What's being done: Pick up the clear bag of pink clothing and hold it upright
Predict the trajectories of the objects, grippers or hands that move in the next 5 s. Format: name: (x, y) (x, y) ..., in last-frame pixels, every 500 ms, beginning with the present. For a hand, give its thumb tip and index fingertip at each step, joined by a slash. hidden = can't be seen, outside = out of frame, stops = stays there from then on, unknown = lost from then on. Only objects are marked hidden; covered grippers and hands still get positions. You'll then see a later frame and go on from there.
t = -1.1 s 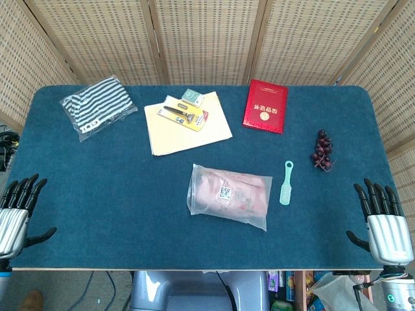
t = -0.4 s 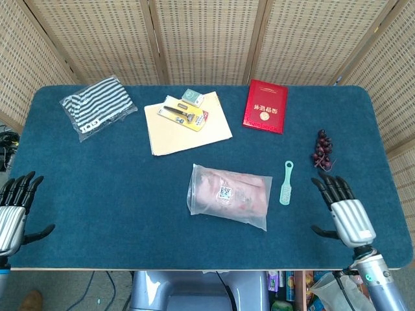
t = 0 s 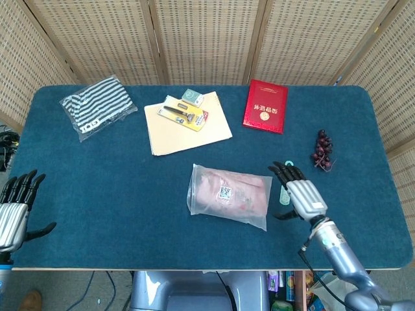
clear plastic bag with QR label: (230, 196) (230, 196) (230, 196) (229, 197) (221, 192) (196, 167) (188, 166) (187, 168) (188, 168) (191, 173) (195, 179)
pink clothing: (231, 195) (231, 195) (231, 195) (229, 196) (219, 191) (194, 167) (186, 166) (185, 168) (186, 168) (189, 173) (194, 179)
left robot hand: (56, 224)/(45, 175) (58, 222)/(48, 174) (56, 222)/(45, 173) (58, 222)/(49, 173) (71, 211)/(65, 164) (114, 182)/(120, 142) (147, 174)/(155, 142) (151, 179)/(161, 142) (156, 179)/(165, 148) (161, 183)/(169, 157) (168, 190)/(175, 168)
right robot hand: (275, 216)/(269, 167) (239, 216)/(233, 172) (239, 216)/(232, 174) (236, 213)/(230, 176) (229, 203)/(224, 182) (208, 180)/(200, 157) (199, 178)/(191, 154) (196, 179)/(189, 156) (198, 181)/(190, 157) (215, 185)/(204, 155) (243, 192)/(227, 150)

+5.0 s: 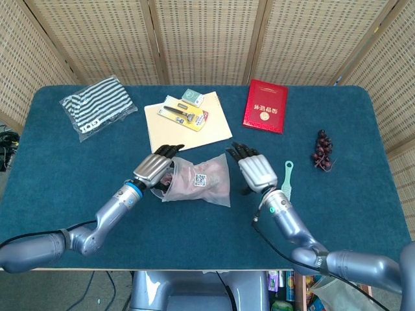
clear plastic bag with QR label: (195, 179) (194, 174) (196, 173) (198, 172) (198, 172) (198, 172) (197, 171) stops
pink clothing: (194, 179) (192, 173) (195, 172) (196, 172) (196, 172) (196, 172) (195, 171) (194, 171) (192, 171) (191, 171) (189, 168)
left robot hand: (168, 190)/(175, 168) (169, 176)/(176, 157) (174, 174)/(180, 157) (176, 173)/(181, 158) (177, 173)/(182, 159) (177, 173)/(182, 159) (176, 172)/(181, 159) (175, 172)/(180, 159) (175, 172)/(181, 159) (174, 172)/(179, 159) (170, 167)/(174, 154)
right robot hand: (243, 192)/(227, 150) (255, 196)/(239, 163) (216, 211)/(229, 200) (202, 210)/(214, 199) (201, 207)/(212, 196) (197, 204)/(207, 194) (191, 201)/(199, 191) (192, 199)/(197, 190) (192, 198)/(196, 190) (191, 199)/(196, 190) (199, 196)/(204, 187)

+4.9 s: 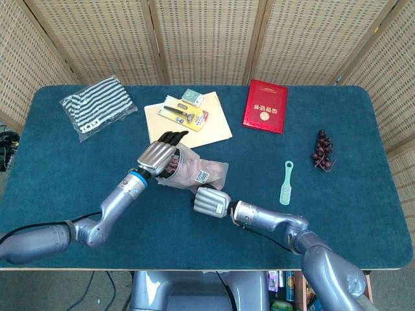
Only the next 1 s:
clear plastic bag with QR label: (193, 172) (206, 159) (257, 157)
pink clothing: (191, 171) (182, 155) (104, 135)
left robot hand: (174, 172)/(179, 159) (152, 144)/(156, 132) (91, 128)/(94, 115)
right robot hand: (192, 199)/(196, 190) (226, 183)/(232, 173) (275, 180)/(283, 170)

